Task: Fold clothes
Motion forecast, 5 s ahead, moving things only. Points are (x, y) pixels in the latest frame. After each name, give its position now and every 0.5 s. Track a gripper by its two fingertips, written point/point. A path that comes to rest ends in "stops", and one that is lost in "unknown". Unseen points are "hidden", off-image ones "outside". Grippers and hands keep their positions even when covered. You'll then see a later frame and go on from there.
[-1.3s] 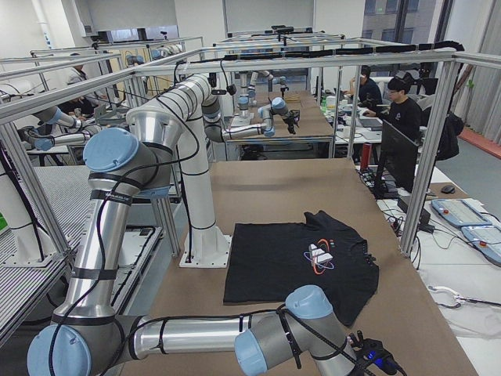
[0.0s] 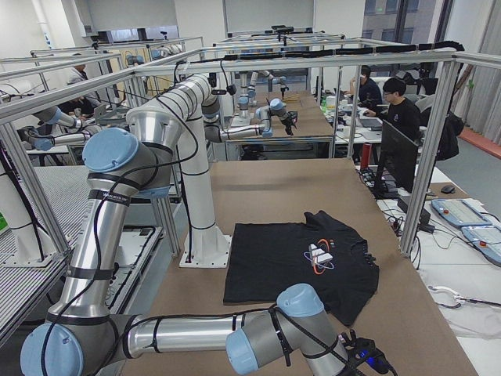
right gripper: outside outside outside (360, 339)/(365, 334) (357, 337)/(364, 333) (355, 335)/(362, 332) (353, 332)/(358, 330) (350, 329)/(355, 328) (349, 319)/(352, 319) (348, 298)/(351, 297) (345, 282)/(347, 282)

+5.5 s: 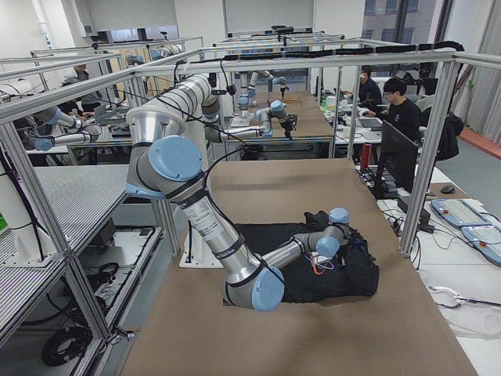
right gripper: (341, 268)/(344, 267) (341, 270)/(343, 268) (341, 271)/(343, 270) (341, 273)/(343, 271) (335, 279)/(337, 275) (320, 284)/(323, 280) (311, 286)/(314, 282) (317, 281)/(319, 278) (321, 279)/(323, 275) (323, 280)/(325, 277) (325, 282)/(327, 278)

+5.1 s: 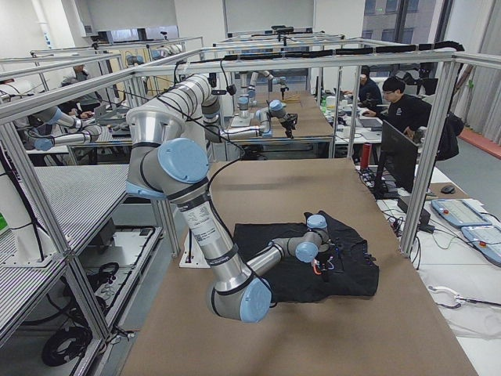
left gripper: (289, 138)/(294, 138) (289, 138)/(294, 138) (293, 147)/(297, 146) (302, 163)/(304, 162) (310, 179)/(310, 177) (318, 196)/(318, 193) (322, 206)/(322, 203) (321, 211)/(321, 209) (321, 212)/(321, 209) (322, 209)/(322, 207) (324, 213)/(324, 212)
right gripper: (326, 282)/(328, 279) (316, 286)/(319, 283) (311, 286)/(313, 282) (308, 282)/(311, 279) (306, 279)/(308, 275) (306, 275)/(309, 272) stops

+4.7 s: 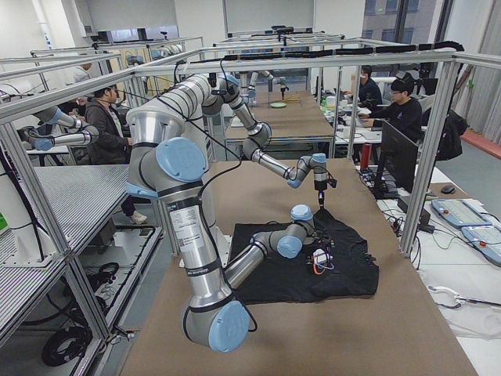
left gripper: (322, 208)/(322, 207) (326, 216)/(326, 214) (329, 223)/(329, 221) (331, 229)/(332, 227) (331, 232)/(334, 230) (336, 231)/(339, 228) (336, 230)/(341, 227) (328, 230)/(333, 228) (321, 231)/(326, 229) (310, 230)/(315, 228) (300, 228)/(305, 226)
right gripper: (308, 273)/(311, 270) (308, 275)/(311, 272) (308, 276)/(311, 273) (308, 277)/(310, 274) (308, 278)/(310, 274) (307, 278)/(309, 275) (306, 279)/(309, 276) (305, 280)/(307, 277) (302, 280)/(305, 277) (296, 280)/(298, 277) (282, 283)/(284, 280)

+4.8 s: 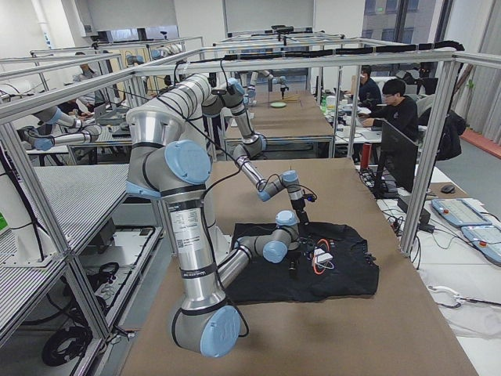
left gripper: (304, 230)/(309, 227) (295, 226)/(300, 224) (287, 223)/(291, 221) (279, 220)/(282, 218) (278, 221)/(281, 218) (269, 222)/(272, 219) (256, 223)/(260, 221) (244, 224)/(247, 222) (238, 225)/(241, 223) (236, 225)/(238, 224) (236, 221)/(237, 220)
right gripper: (293, 280)/(295, 277) (269, 288)/(271, 284) (245, 296)/(246, 291) (222, 305)/(222, 298) (222, 303)/(222, 300) (222, 301)/(223, 298) (222, 298)/(224, 296) (222, 296)/(224, 294) (222, 294)/(224, 293) (222, 294)/(224, 292) (222, 288)/(224, 287)

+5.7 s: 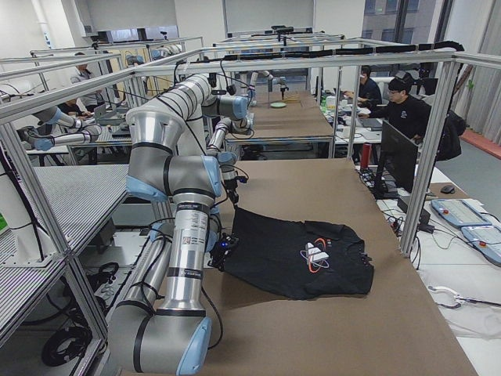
black printed T-shirt: (298, 256) (304, 257) (311, 257) (317, 258) (323, 258) (329, 258) (332, 258) (335, 259) stops
left gripper: (236, 208)/(237, 206) (253, 202)/(254, 201) (270, 197)/(271, 196) (288, 197)/(290, 196) (308, 201)/(310, 200) (328, 205)/(329, 204) (337, 205)/(340, 203) (347, 205)/(350, 202) (351, 202)/(356, 201) (352, 197)/(359, 198) (353, 195)/(360, 197)
right gripper: (222, 272)/(223, 270) (244, 269)/(246, 268) (266, 267)/(268, 266) (292, 269)/(295, 268) (321, 275)/(323, 274) (349, 280)/(351, 280) (356, 282)/(359, 281) (362, 284)/(366, 282) (343, 287)/(348, 284) (308, 290)/(313, 288) (289, 292)/(294, 290)

